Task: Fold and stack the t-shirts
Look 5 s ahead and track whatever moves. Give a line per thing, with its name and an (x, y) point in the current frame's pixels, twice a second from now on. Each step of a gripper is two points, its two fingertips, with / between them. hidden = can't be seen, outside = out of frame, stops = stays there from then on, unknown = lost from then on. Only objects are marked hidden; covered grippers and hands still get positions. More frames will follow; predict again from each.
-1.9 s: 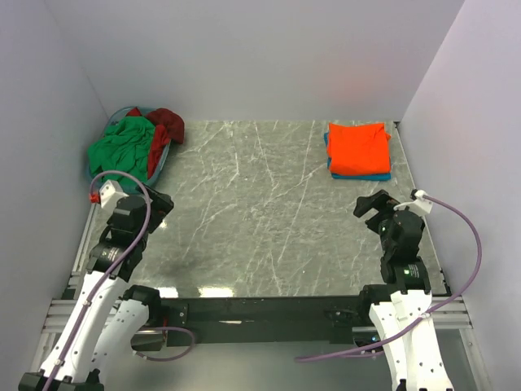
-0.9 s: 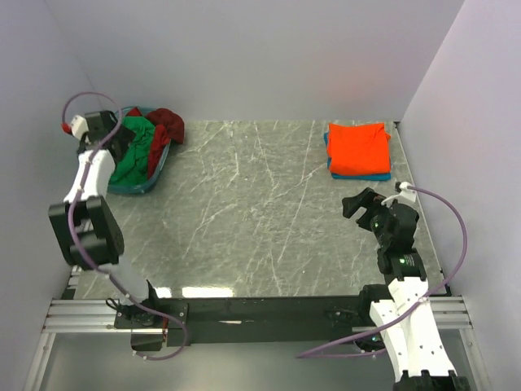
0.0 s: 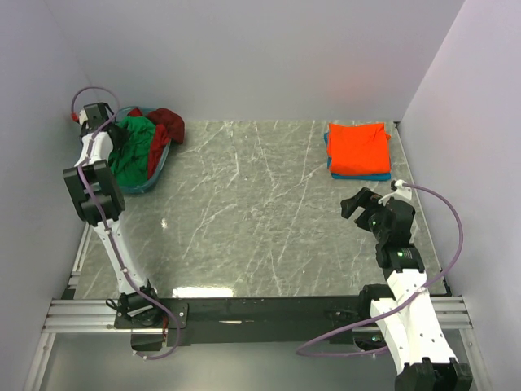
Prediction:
green t-shirt: (124, 150) (125, 148) (112, 113) (199, 139) (254, 179) (280, 220) (280, 220) (279, 220) (275, 215) (277, 199) (277, 208)
robot's left gripper: (127, 140)/(127, 140) (117, 123)/(118, 123) (97, 77)/(97, 77) (176, 84)/(177, 83) (246, 177)/(267, 180) (221, 218)/(245, 215) (217, 235)/(237, 231) (234, 231)/(234, 231) (226, 219)/(226, 219) (190, 162)/(190, 162) (148, 142)/(148, 142)
robot's right gripper: (343, 201)/(365, 211) (343, 201)/(364, 210) (343, 201)/(365, 210) (343, 201)/(365, 210) (342, 202)/(364, 211) (324, 213)/(347, 219) (302, 239)/(324, 241) (297, 246)/(319, 246) (317, 227)/(317, 227) (356, 178)/(356, 178) (383, 171)/(383, 171)

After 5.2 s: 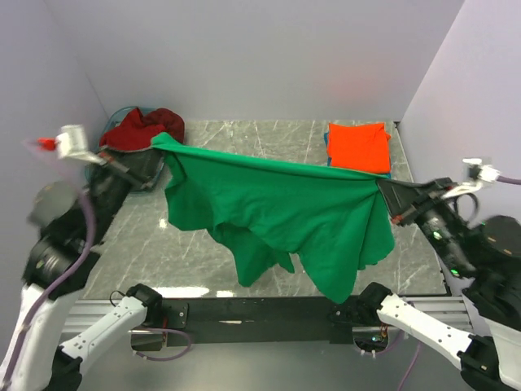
green t-shirt: (277, 213) (285, 225) (285, 225) (285, 225) (284, 225) (283, 225) (256, 224) (256, 224) (256, 224) (254, 214) (251, 189)
robot's left gripper: (165, 144)/(165, 144) (180, 197)/(198, 180) (188, 225)/(206, 210) (204, 239)/(221, 225) (210, 232)/(222, 223) (204, 225)/(204, 225) (172, 216)/(172, 216) (173, 214)/(173, 214) (173, 215)/(173, 215) (170, 192)/(170, 192) (136, 119)/(136, 119)
robot's right gripper: (375, 174)/(375, 174) (318, 186)/(339, 190) (338, 182)/(361, 194) (346, 194)/(369, 207) (346, 195)/(369, 208) (342, 201)/(365, 212) (321, 240)/(344, 248) (319, 258)/(334, 264) (325, 257)/(328, 258) (332, 215)/(332, 215) (377, 149)/(377, 149)

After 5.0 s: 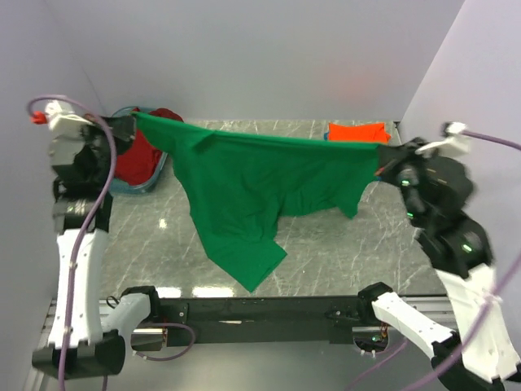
green t-shirt: (251, 187) (249, 188) (243, 226) (254, 237) (260, 227) (263, 223) (263, 229) (263, 233) stops
robot's left gripper: (132, 115)/(132, 115) (39, 90)/(39, 90) (50, 97)/(50, 97) (181, 150)/(181, 150) (194, 149)/(194, 149) (191, 163)/(191, 163) (186, 178)/(186, 178) (190, 204)/(190, 204) (191, 213)/(191, 213) (195, 211)/(195, 211) (201, 198)/(201, 198)
robot's right gripper: (383, 145)/(383, 145) (451, 165)/(451, 165) (425, 171)/(425, 171) (354, 174)/(354, 174) (343, 168)/(343, 168) (345, 171)/(345, 171) (348, 168)/(348, 168) (348, 168)/(348, 168) (349, 181)/(353, 183) (318, 173)/(338, 176) (237, 215)/(251, 211)

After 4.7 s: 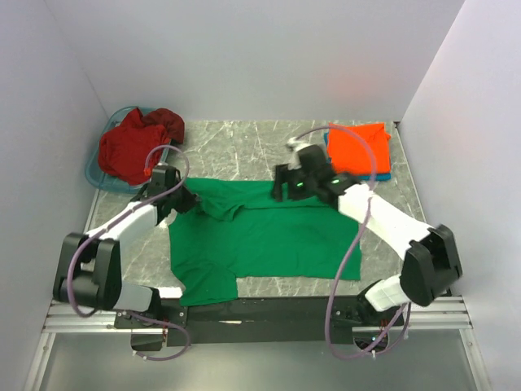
green t-shirt: (263, 234) (263, 234) (263, 234) (263, 234) (263, 234) (263, 234) (263, 234) (263, 234) (262, 232) (260, 227) (259, 224)
robot's left gripper: (200, 200)/(200, 200) (201, 197)/(201, 197) (201, 198)/(201, 198) (201, 201)/(201, 201) (198, 204)/(198, 204) (197, 218)/(197, 218) (192, 237)/(201, 227) (188, 213)/(205, 195) (199, 202)/(215, 185) (201, 188)/(216, 171) (193, 181)/(209, 164)
robot's right gripper: (270, 195)/(289, 192) (224, 220)/(237, 216) (223, 218)/(234, 216) (227, 216)/(227, 216) (228, 213)/(228, 213) (238, 225)/(238, 225) (238, 230)/(245, 229) (258, 203)/(281, 201) (309, 191)/(330, 197) (314, 187)/(333, 194) (315, 175)/(337, 182)

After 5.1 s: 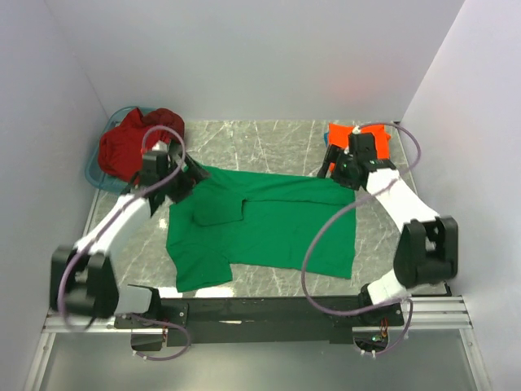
green t-shirt: (259, 224) (259, 224) (259, 224) (259, 224) (259, 224) (259, 224) (260, 222) (260, 222) (261, 220) (262, 213) (263, 205)
robot's left gripper: (192, 192)/(210, 175) (195, 269)/(214, 251) (198, 286)/(215, 267) (195, 289)/(211, 272) (206, 285)/(209, 282) (205, 279)/(206, 277) (204, 274)/(205, 273) (206, 270)/(206, 269) (208, 261)/(209, 260) (211, 234)/(212, 234) (209, 203)/(210, 203)
robot's right gripper: (319, 176)/(341, 184) (322, 194)/(344, 203) (322, 195)/(344, 203) (322, 196)/(344, 204) (320, 198)/(342, 206) (322, 209)/(345, 218) (324, 251)/(343, 267) (326, 266)/(343, 282) (336, 268)/(336, 268) (337, 248)/(337, 248) (338, 225)/(338, 225)

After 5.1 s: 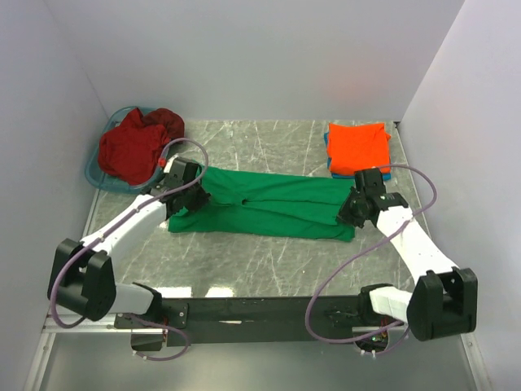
robot's left gripper: (209, 200)/(209, 199) (209, 193)/(210, 192) (195, 181)/(214, 165) (204, 202)/(223, 187) (214, 187)/(232, 173) (233, 160)/(249, 146) (258, 152)/(272, 138) (247, 151)/(264, 137) (223, 203)/(243, 194) (206, 260)/(225, 247) (213, 282)/(232, 268)
robot's right gripper: (338, 220)/(338, 220) (336, 207)/(336, 207) (331, 190)/(350, 200) (319, 190)/(340, 197) (303, 192)/(323, 198) (273, 239)/(295, 240) (248, 265)/(270, 262) (256, 234)/(280, 231) (278, 240)/(303, 241) (282, 248)/(306, 251) (283, 256)/(306, 259)

